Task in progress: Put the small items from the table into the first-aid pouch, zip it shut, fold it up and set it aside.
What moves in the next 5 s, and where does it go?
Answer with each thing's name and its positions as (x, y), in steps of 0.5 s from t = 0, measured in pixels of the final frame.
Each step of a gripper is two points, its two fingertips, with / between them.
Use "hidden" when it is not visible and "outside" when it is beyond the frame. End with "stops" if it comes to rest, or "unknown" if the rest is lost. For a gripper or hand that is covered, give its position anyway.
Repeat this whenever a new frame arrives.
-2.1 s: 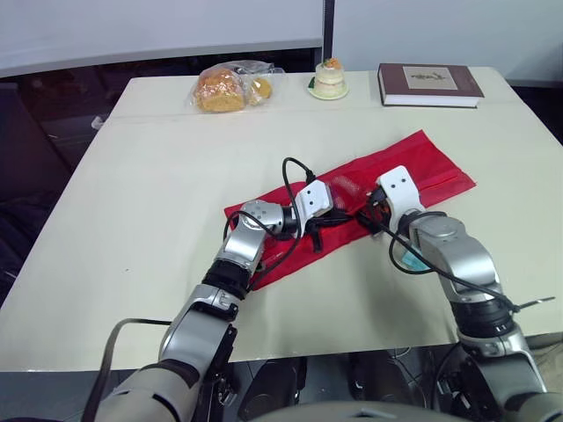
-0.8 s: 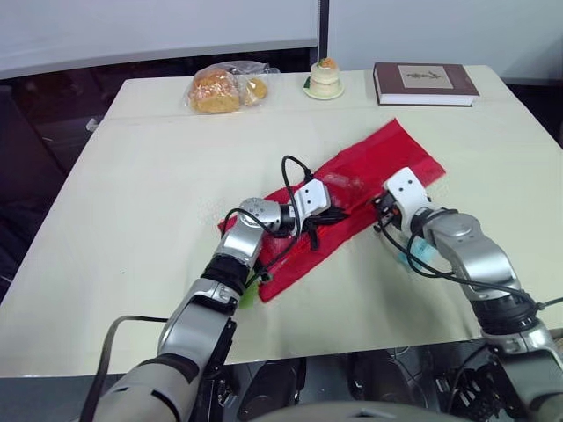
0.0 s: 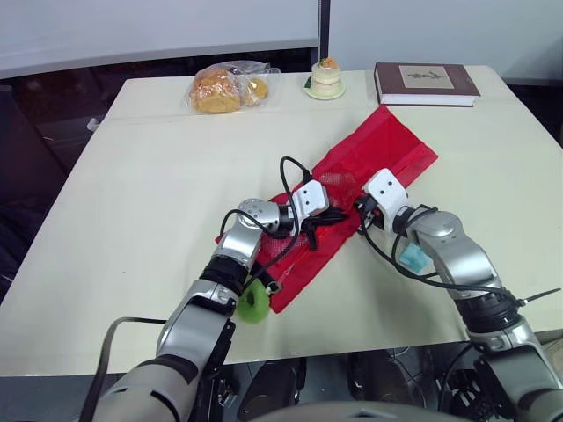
red first-aid pouch: (330, 207) (327, 206) (332, 209) (338, 211) (340, 211) (340, 212) (340, 212) (331, 209) (311, 203) (295, 202) (288, 201)
small clear packet with brown contents: hidden (358, 203) (354, 213) (351, 217) (353, 220) (349, 217) (347, 213) (340, 206) (321, 203) (303, 202) (293, 201)
green ring zipper pull: (251, 302) (244, 297) (238, 290) (237, 289) (235, 288) (235, 288) (236, 288) (222, 272) (196, 257) (173, 246) (162, 238)
left gripper: (348, 214)/(348, 217) (340, 210)/(340, 214) (337, 216)/(337, 220) (339, 220)/(339, 224) (339, 222)/(339, 226) (340, 222)/(340, 226) (340, 223)/(340, 227) (326, 216)/(326, 221) (300, 210)/(300, 215) (280, 206)/(281, 219) (299, 196)/(301, 224)
right gripper: (353, 204)/(356, 200) (366, 217)/(368, 214) (361, 215)/(363, 212) (346, 216)/(348, 212) (356, 219)/(358, 215) (344, 222)/(347, 218) (342, 221)/(344, 218) (370, 216)/(372, 212) (443, 247)/(461, 215) (468, 251)/(493, 212) (463, 249)/(490, 209)

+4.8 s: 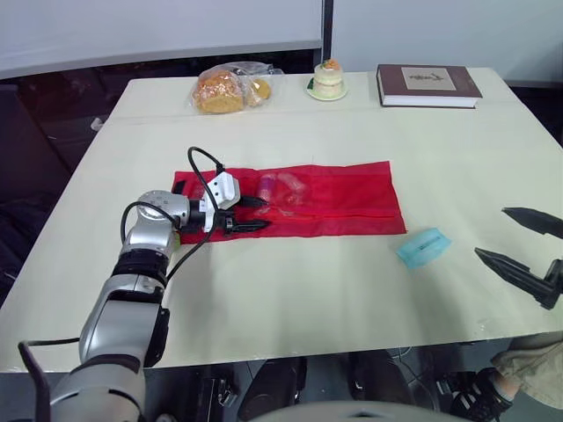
red first-aid pouch: (286, 201) (290, 200) (290, 200) (290, 200) (290, 200) (291, 200) (295, 200) (298, 200) (302, 201) (305, 201) (308, 200)
light blue packet: (424, 248) (428, 250) (428, 250) (428, 250) (428, 250) (428, 250) (428, 250) (427, 250) (417, 238) (401, 216) (396, 206)
green ring zipper pull: (161, 239) (165, 237) (165, 237) (165, 237) (165, 237) (165, 237) (168, 239) (171, 240) (174, 238) (178, 238) (180, 239)
left gripper: (268, 203)/(271, 223) (345, 186)/(346, 225) (363, 192)/(366, 227) (361, 201)/(362, 214) (362, 205)/(362, 208) (364, 205)/(364, 208) (371, 201)/(371, 205) (375, 200)/(375, 204) (379, 203)/(379, 206) (385, 202)/(385, 205) (391, 201)/(391, 205)
right gripper: (474, 249)/(501, 209) (446, 249)/(472, 209) (435, 253)/(460, 210) (441, 250)/(471, 211) (444, 249)/(477, 213) (470, 261)/(496, 221) (455, 272)/(458, 229) (436, 259)/(431, 230) (424, 242)/(423, 232) (403, 223)/(406, 216) (391, 213)/(395, 209)

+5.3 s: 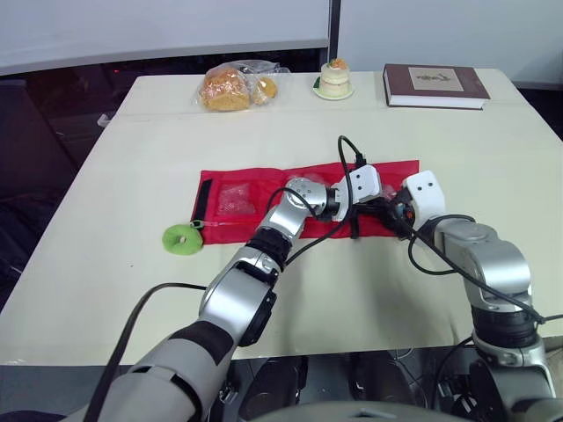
red first-aid pouch: (311, 201) (312, 203) (313, 204) (316, 206) (314, 207) (313, 207) (366, 216) (401, 223) (402, 224) (406, 225) (410, 227)
light blue packet: (396, 202) (397, 206) (396, 202) (395, 196) (393, 195) (391, 195) (444, 200) (479, 204) (480, 206) (483, 208) (487, 211)
small clear packet with brown contents: hidden hidden hidden hidden hidden (324, 207) (378, 215) (414, 221) (415, 221) (419, 223) (423, 225)
green ring zipper pull: (182, 239) (183, 239) (184, 239) (186, 239) (186, 242) (186, 244) (235, 254) (268, 259) (268, 259) (272, 258) (276, 258)
left gripper: (393, 203)/(393, 207) (394, 206)/(394, 209) (395, 209)/(395, 212) (391, 211)/(391, 218) (359, 208)/(359, 230) (326, 204)/(328, 241) (308, 200)/(313, 245) (291, 202)/(301, 243) (262, 204)/(279, 231) (268, 209)/(283, 222) (298, 218)/(304, 219)
right gripper: (386, 209)/(391, 204) (396, 218)/(400, 212) (397, 218)/(402, 213) (398, 218)/(403, 214) (409, 224)/(414, 221) (420, 231)/(426, 228) (486, 241)/(491, 237) (502, 243)/(526, 232) (451, 241)/(481, 214) (420, 246)/(443, 208) (406, 254)/(429, 211)

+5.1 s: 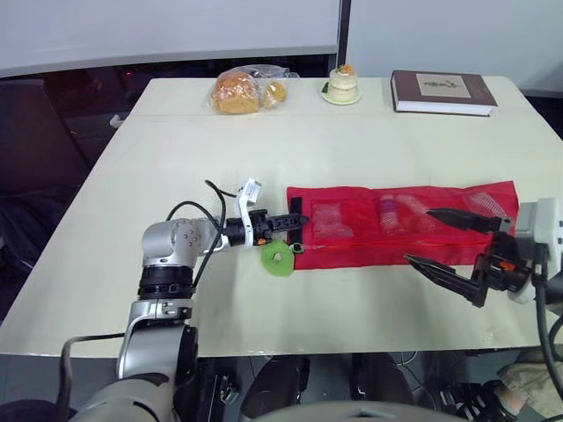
red first-aid pouch: (411, 227) (412, 227) (424, 215) (423, 214) (422, 213) (415, 210) (396, 218) (348, 211) (353, 215) stops
light blue packet: (488, 211) (486, 209) (501, 202) (499, 200) (498, 200) (491, 196) (474, 197) (428, 199) (434, 201) stops
small clear packet with brown contents: (424, 225) hidden (436, 215) (435, 213) (434, 211) (428, 209) (412, 214) (362, 211) (367, 215) stops
green ring zipper pull: (277, 258) (278, 258) (297, 244) (297, 239) (298, 241) (315, 234) (386, 207) (473, 220) (511, 218) (512, 236) (514, 244)
left gripper: (304, 220)/(309, 219) (302, 224)/(306, 222) (320, 210)/(324, 207) (318, 207)/(321, 206) (317, 206)/(320, 204) (309, 209)/(312, 207) (289, 226)/(294, 224) (242, 215)/(246, 212) (245, 218)/(250, 216) (226, 209)/(240, 218) (254, 194)/(263, 224)
right gripper: (404, 256)/(426, 212) (383, 257)/(403, 214) (289, 269)/(302, 229) (287, 272)/(296, 234) (302, 253)/(304, 246) (318, 249)/(321, 241) (382, 218)/(386, 214) (464, 229)/(472, 225) (503, 229)/(510, 224) (500, 234)/(534, 236) (479, 242)/(498, 241)

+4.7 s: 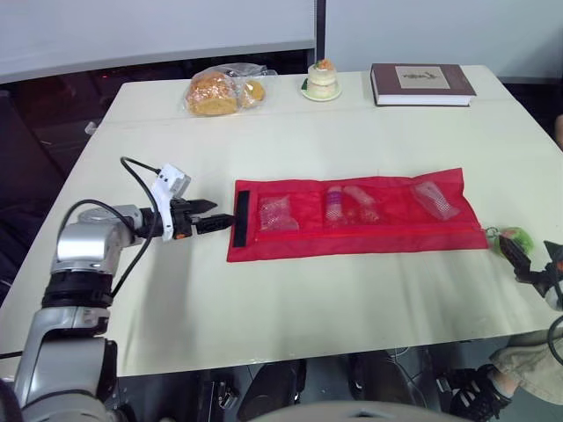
red first-aid pouch: (355, 215) (356, 216) (351, 216) (344, 215) (363, 216) (381, 219) (353, 219) (353, 220) (357, 221) (360, 221) (352, 223)
light blue packet: (435, 201) (437, 201) (431, 199) (424, 197) (441, 198) (474, 199) hidden hidden hidden hidden hidden
small clear packet with brown contents: (369, 215) (371, 215) (366, 215) (359, 213) (373, 215) (403, 221) hidden hidden hidden hidden hidden
green ring zipper pull: (513, 243) (515, 245) (508, 238) (498, 230) (488, 225) hidden (402, 208) (377, 212) (380, 223) (384, 224) (376, 229)
left gripper: (218, 205)/(236, 219) (277, 186)/(281, 227) (291, 207)/(291, 253) (298, 218)/(296, 268) (296, 214)/(298, 264) (300, 208)/(300, 258) (296, 204)/(300, 251) (276, 208)/(288, 238) (264, 221)/(278, 225) (280, 225)/(286, 222) (277, 230)/(282, 226)
right gripper: (499, 236)/(544, 241) (466, 246)/(468, 242) (459, 232)/(459, 227) (450, 224)/(448, 220) (467, 227)/(466, 222) (464, 229)/(464, 225) (393, 240)/(400, 221) (387, 248)/(403, 205) (401, 238)/(417, 190) (399, 233)/(414, 181) (395, 225)/(409, 183)

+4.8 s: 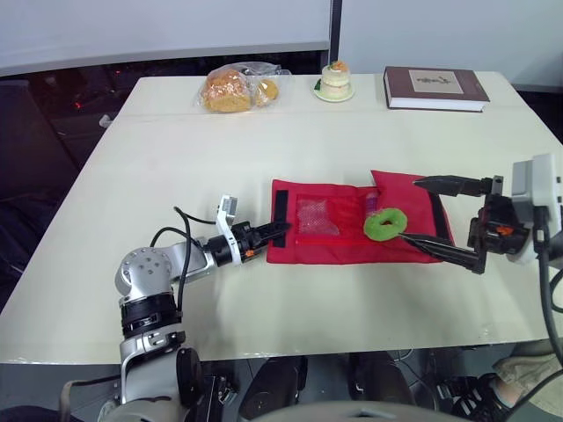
red first-aid pouch: (361, 221) (340, 227) (344, 215) (348, 204) (366, 211) (370, 213) (377, 218) (383, 219) (385, 220) (383, 221) (384, 225)
green ring zipper pull: (385, 224) (362, 236) (353, 229) (344, 222) hidden hidden hidden hidden hidden hidden hidden
left gripper: (286, 229)/(291, 225) (263, 231)/(267, 228) (293, 205)/(297, 202) (322, 179)/(326, 176) (368, 193)/(371, 189) (374, 196)/(377, 193) (395, 213)/(399, 210) (408, 220)/(412, 217) (413, 225)/(417, 224) (417, 234)/(420, 236) (421, 244)/(422, 248)
right gripper: (398, 234)/(412, 182) (391, 213)/(404, 186) (373, 217)/(379, 200) (354, 222)/(355, 215) (363, 223)/(364, 217) (447, 229)/(456, 209) (472, 241)/(489, 209) (482, 251)/(502, 215) (481, 255)/(502, 219) stops

